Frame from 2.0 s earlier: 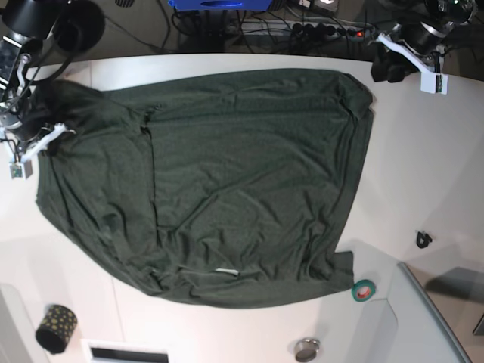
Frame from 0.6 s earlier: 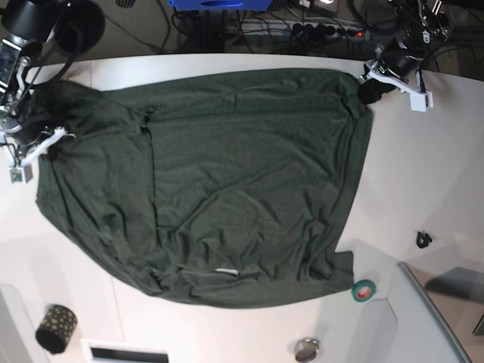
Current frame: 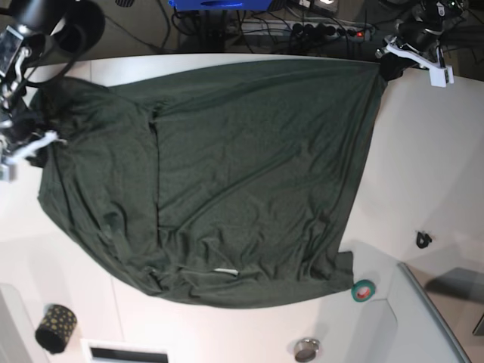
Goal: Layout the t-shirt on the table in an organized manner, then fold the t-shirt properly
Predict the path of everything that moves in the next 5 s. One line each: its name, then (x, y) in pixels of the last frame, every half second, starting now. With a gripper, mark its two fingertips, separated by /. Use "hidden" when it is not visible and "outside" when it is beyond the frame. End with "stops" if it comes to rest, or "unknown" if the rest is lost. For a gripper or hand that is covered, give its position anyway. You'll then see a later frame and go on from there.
robot's right gripper: (45, 168)/(43, 167) (56, 112)/(33, 104) (38, 139)/(21, 130) (35, 132)/(13, 122) (46, 139)/(30, 133) (51, 133)/(39, 129) (36, 129)/(34, 128) (21, 130)/(19, 129) (21, 132)/(3, 117) (45, 102)/(24, 90) (54, 97)/(36, 88)

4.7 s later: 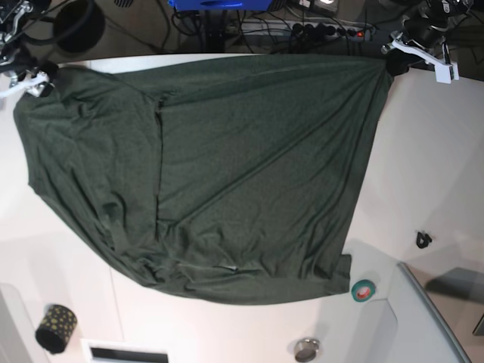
dark green long-sleeved t-shirt: (208, 169) (208, 169) (209, 171) (209, 173) (209, 174) (209, 174) (209, 174) (210, 176) (211, 178) (209, 183) (208, 186)
robot's left gripper: (392, 71)/(391, 72) (392, 71)/(391, 72) (397, 78)/(397, 78) (392, 102)/(391, 102) (391, 91)/(390, 92) (392, 93)/(391, 93) (392, 93)/(391, 93) (392, 93)/(391, 94) (390, 104)/(389, 105) (389, 121)/(388, 121) (391, 126)/(390, 127)
robot's right gripper: (47, 98)/(26, 86) (48, 93)/(47, 93) (37, 98)/(36, 98) (43, 131)/(42, 131) (43, 111)/(20, 96) (57, 114)/(37, 99) (61, 111)/(53, 105) (53, 116)/(52, 115) (58, 143)/(57, 142) (61, 148)/(60, 148) (56, 148)/(55, 147)

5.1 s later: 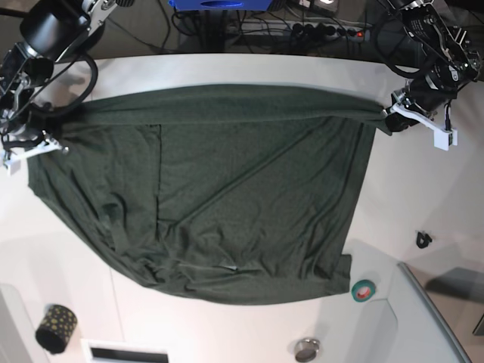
robot's left gripper: (391, 126)/(390, 127) (392, 126)/(391, 126) (392, 126)/(391, 126) (430, 128)/(411, 141) (399, 125)/(399, 125) (364, 122)/(364, 122) (366, 121)/(366, 121) (362, 123)/(362, 123) (353, 122)/(353, 122) (333, 119)/(333, 119) (340, 109)/(340, 109)
robot's right gripper: (56, 147)/(55, 146) (50, 144)/(49, 143) (54, 149)/(45, 141) (30, 163)/(13, 151) (82, 143)/(80, 143) (67, 143)/(65, 143) (54, 159)/(53, 159) (58, 138)/(57, 138) (56, 140)/(55, 139) (50, 146)/(49, 146) (48, 131)/(47, 131)

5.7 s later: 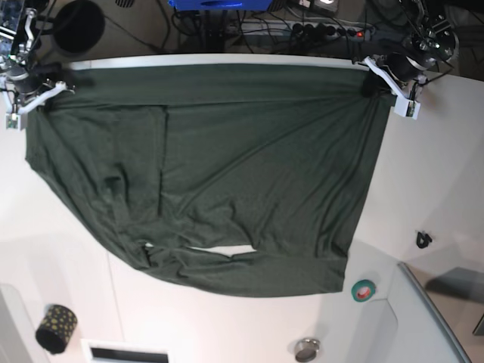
dark green long-sleeved t-shirt: (213, 167) (225, 163) stops
robot's left gripper: (368, 91)/(368, 91) (379, 123)/(379, 123) (410, 104)/(410, 104) (415, 94)/(415, 94) (415, 94)/(415, 94) (415, 94)/(415, 94) (414, 95)/(414, 95) (409, 88)/(409, 88) stops
robot's right gripper: (50, 115)/(49, 114) (63, 177)/(54, 176) (139, 212)/(112, 216) (152, 221)/(126, 223) (155, 212)/(140, 213) (152, 214)/(150, 214) (190, 185)/(189, 186) (247, 131)/(230, 144) (209, 144)/(189, 153) (215, 143)/(196, 151) (210, 162)/(209, 162)

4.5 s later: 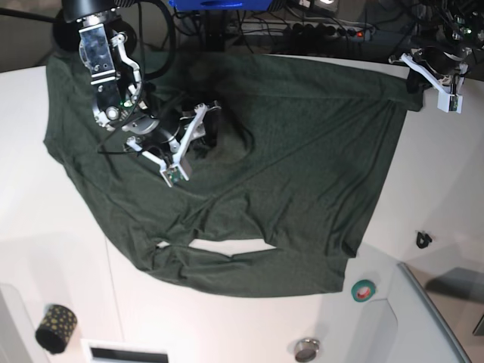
robot's left gripper: (410, 89)/(410, 89) (410, 89)/(410, 89) (410, 89)/(410, 89) (411, 89)/(411, 89) (412, 89)/(412, 89) (412, 89)/(412, 89) (396, 141)/(396, 141) (376, 156)/(376, 156) (380, 162)/(380, 162) (384, 156)/(384, 156) (385, 156)/(385, 156)
robot's right gripper: (215, 143)/(197, 150) (210, 165)/(209, 165) (228, 209)/(227, 210) (351, 168)/(350, 169) (352, 139)/(351, 140) (351, 169)/(313, 212) (93, 233)/(61, 231) (105, 217)/(76, 215) (97, 215)/(75, 213) (86, 215)/(85, 214) (94, 216)/(80, 215)

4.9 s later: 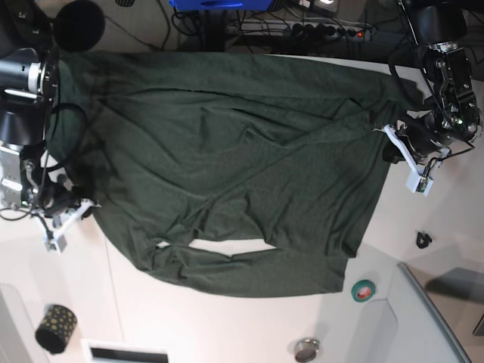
robot's right gripper: (91, 216)/(83, 215) (109, 215)/(92, 214) (108, 216)/(91, 214) (98, 223)/(96, 223) (90, 248)/(89, 248) (103, 227)/(83, 226) (106, 216)/(86, 214) (95, 218)/(94, 218) (92, 213)/(92, 213) (98, 190)/(98, 190) (111, 160)/(110, 160)

